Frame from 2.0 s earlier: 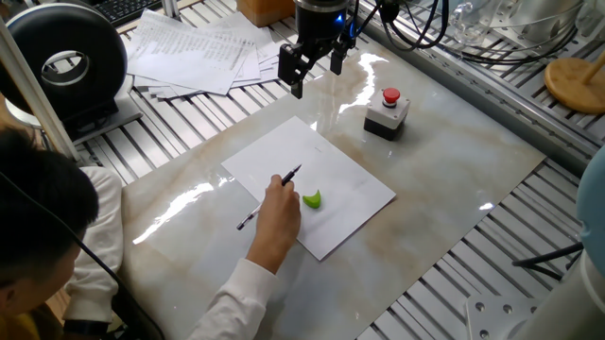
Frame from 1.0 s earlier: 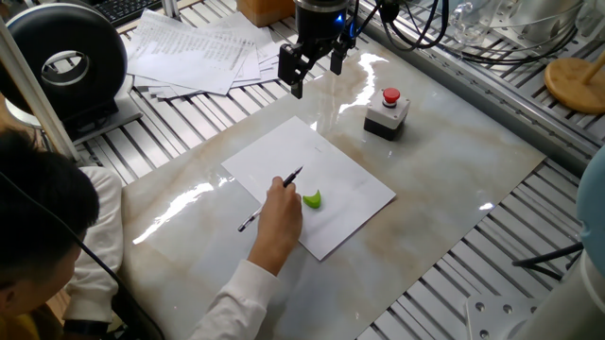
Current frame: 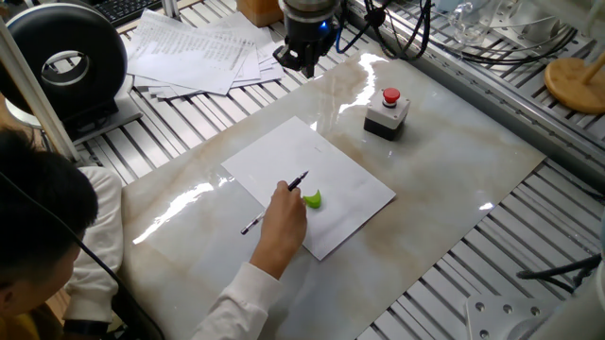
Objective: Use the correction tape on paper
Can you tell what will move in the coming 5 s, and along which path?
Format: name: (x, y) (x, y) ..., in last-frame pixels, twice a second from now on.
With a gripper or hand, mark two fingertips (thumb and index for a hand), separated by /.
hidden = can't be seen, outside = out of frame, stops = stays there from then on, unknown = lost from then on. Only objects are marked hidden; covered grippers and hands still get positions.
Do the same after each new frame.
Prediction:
green correction tape dispenser: (311, 198) (311, 198) (311, 198) (311, 198) (311, 198) (311, 198) (311, 202) (307, 204) (298, 194) (301, 178) (301, 159)
black and clear pen: (275, 202) (278, 205) (280, 208) (283, 212) (287, 216) (293, 220) (301, 224) (305, 219) (303, 208) (303, 195) (303, 180)
human hand: (274, 196)/(282, 181) (277, 200)/(285, 185) (279, 203)/(287, 188) (283, 207)/(292, 192) (287, 211)/(297, 197) (293, 215)/(302, 202) (295, 218)/(311, 204) (295, 212)/(316, 198) (290, 195)/(311, 185) (294, 179)/(313, 170) (292, 167)/(315, 157)
gripper: (307, 75)/(308, 75) (316, 84)/(317, 83) (310, 103)/(311, 103) (297, 111)/(297, 110) (288, 122)/(289, 122) (278, 148)/(278, 147) (281, 165)/(282, 165) (288, 172)/(291, 171) (290, 174)/(309, 159) (288, 169)/(317, 140) (288, 164)/(316, 139)

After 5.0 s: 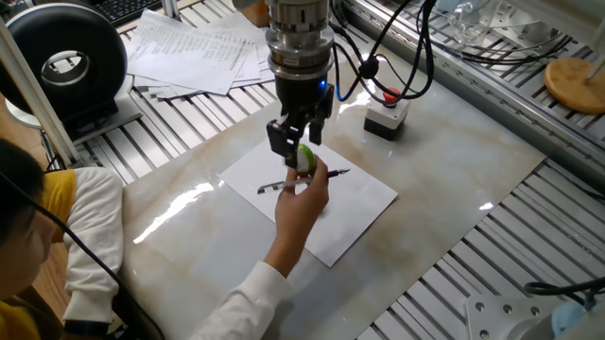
green correction tape dispenser: (301, 159) (303, 152) (305, 147) (306, 147) (307, 147) (309, 147) (311, 146) (310, 146) (312, 141) (319, 128) (327, 112)
black and clear pen: (303, 180) (307, 180) (310, 180) (311, 179) (311, 178) (312, 177) (312, 178) (311, 178) (311, 177) (311, 188) (311, 203)
human hand: (292, 167)/(315, 157) (295, 159)/(316, 154) (297, 153)/(317, 151) (298, 153)/(320, 148) (300, 153)/(322, 145) (301, 152)/(326, 144) (302, 151)/(327, 144) (302, 151)/(326, 144) (303, 152)/(329, 139) (303, 173)/(326, 159) (303, 200)/(322, 185)
gripper: (288, 164)/(316, 139) (288, 161)/(307, 146) (285, 160)/(305, 146) (299, 154)/(316, 140) (305, 149)/(320, 138) (304, 149)/(315, 140) (306, 148)/(314, 142) (309, 145)/(310, 145) (311, 139)/(311, 139) (320, 112)/(321, 112) (326, 108)/(327, 107)

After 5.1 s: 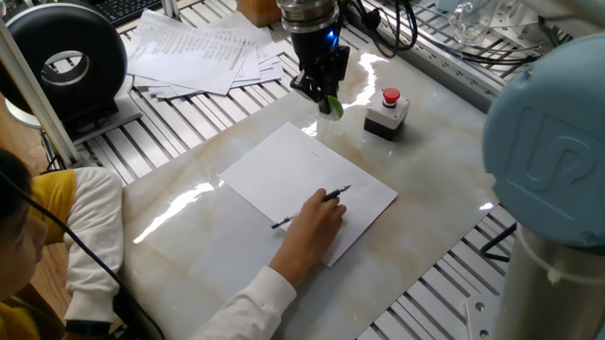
green correction tape dispenser: (329, 109) (327, 108) (323, 108) (318, 111) (313, 115) (311, 123) (316, 135) (322, 142) stops
human hand: (303, 205)/(321, 190) (284, 195)/(320, 179) stops
gripper: (327, 109)/(328, 108) (326, 107)/(326, 107) (322, 108)/(322, 108) (322, 107)/(322, 106) (311, 112)/(311, 111) (309, 125)/(309, 125) (315, 136)/(316, 135) (322, 142)/(322, 142) stops

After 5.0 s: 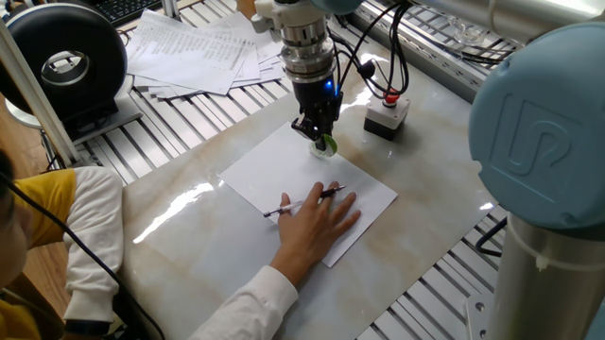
green correction tape dispenser: (323, 146) (324, 147) (326, 148) (327, 149) (329, 149) (332, 150) (336, 153) (335, 147) (324, 129) (321, 132) (319, 136)
gripper: (323, 145)/(323, 145) (324, 146)/(325, 146) (326, 147)/(326, 147) (328, 148)/(328, 148) (331, 149)/(331, 149) (332, 150)/(333, 150) (335, 151)/(335, 151) (334, 148)/(334, 147) (324, 130)/(324, 129) (313, 125)/(313, 125) (319, 136)/(319, 136)

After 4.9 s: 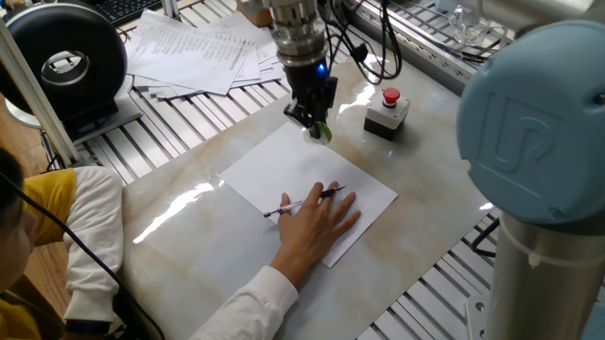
green correction tape dispenser: (318, 134) (322, 142) (324, 145) (326, 148) (328, 149) (330, 151) (333, 152) (331, 150) (327, 146) stops
gripper: (317, 133)/(317, 133) (322, 142)/(323, 141) (324, 145)/(324, 145) (325, 147)/(325, 147) (326, 149)/(326, 149) (330, 150)/(330, 150) (333, 152)/(333, 151) (330, 147)/(330, 147) (321, 141)/(321, 141) (324, 144)/(324, 144) (324, 147)/(324, 147)

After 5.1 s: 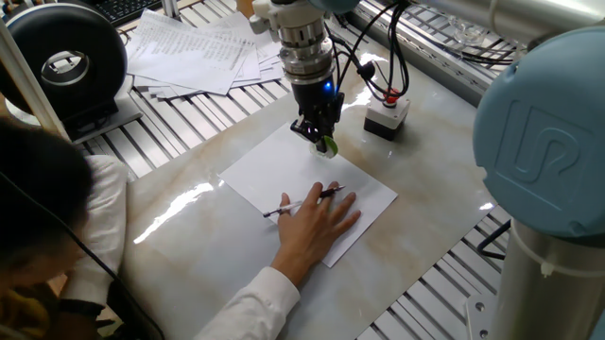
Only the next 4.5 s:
green correction tape dispenser: (324, 147) (326, 150) (327, 152) (329, 152) (330, 153) (330, 154) (331, 154) (337, 154) (339, 151) (342, 144)
gripper: (324, 147)/(324, 147) (325, 149)/(325, 149) (326, 151)/(327, 151) (328, 152)/(329, 152) (331, 153)/(331, 153) (333, 154)/(333, 154) (335, 155)/(335, 155) (337, 155)/(338, 155) (338, 150)/(339, 150) (342, 143)/(342, 143)

